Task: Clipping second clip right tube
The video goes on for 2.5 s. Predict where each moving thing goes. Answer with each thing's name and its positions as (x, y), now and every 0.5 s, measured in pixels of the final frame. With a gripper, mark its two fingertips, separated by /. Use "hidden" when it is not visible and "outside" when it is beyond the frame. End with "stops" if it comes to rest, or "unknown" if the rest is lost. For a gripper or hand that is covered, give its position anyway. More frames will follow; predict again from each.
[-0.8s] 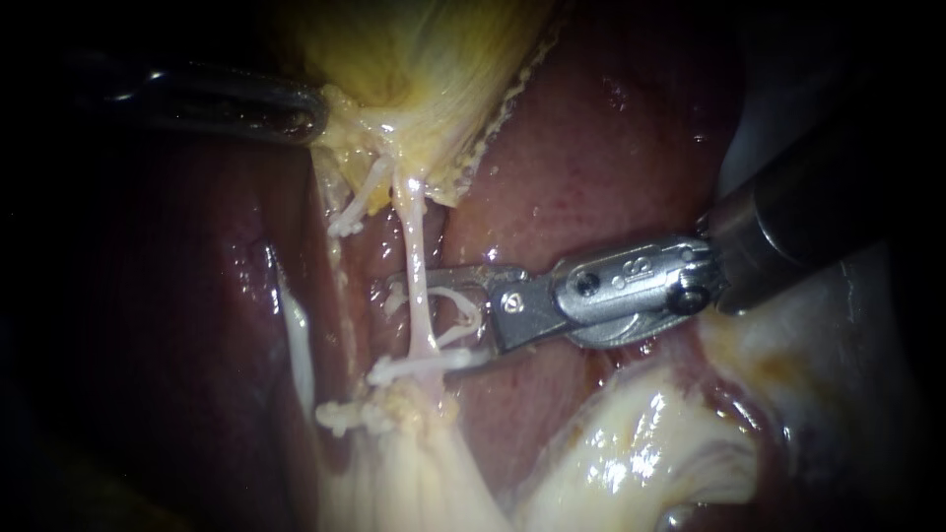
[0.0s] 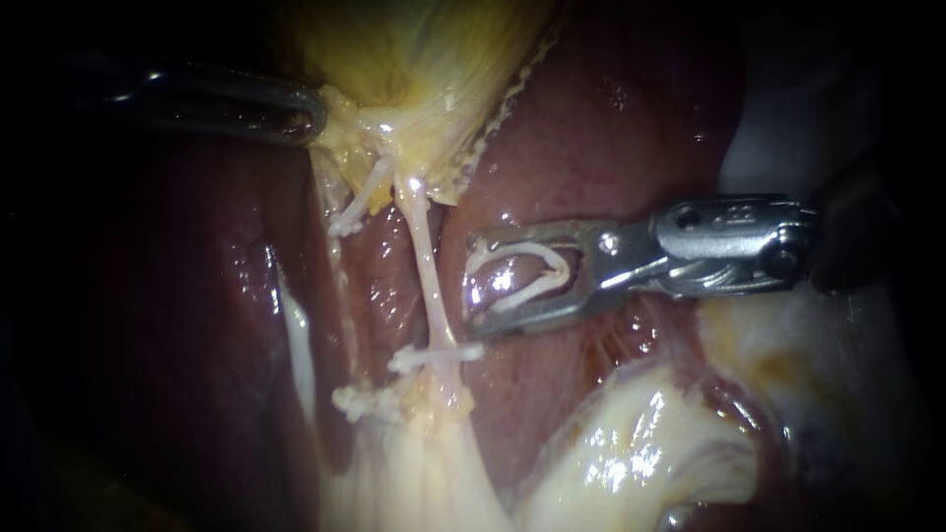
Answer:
white surgical clip: (517, 278) (500, 296) (457, 320) (429, 338) (424, 342) (421, 338)
right gripper: (470, 241)/(473, 327) (452, 276)/(449, 349) (406, 306)/(400, 372) (375, 333)/(370, 386) (368, 349)/(366, 383) (364, 352)/(364, 377)

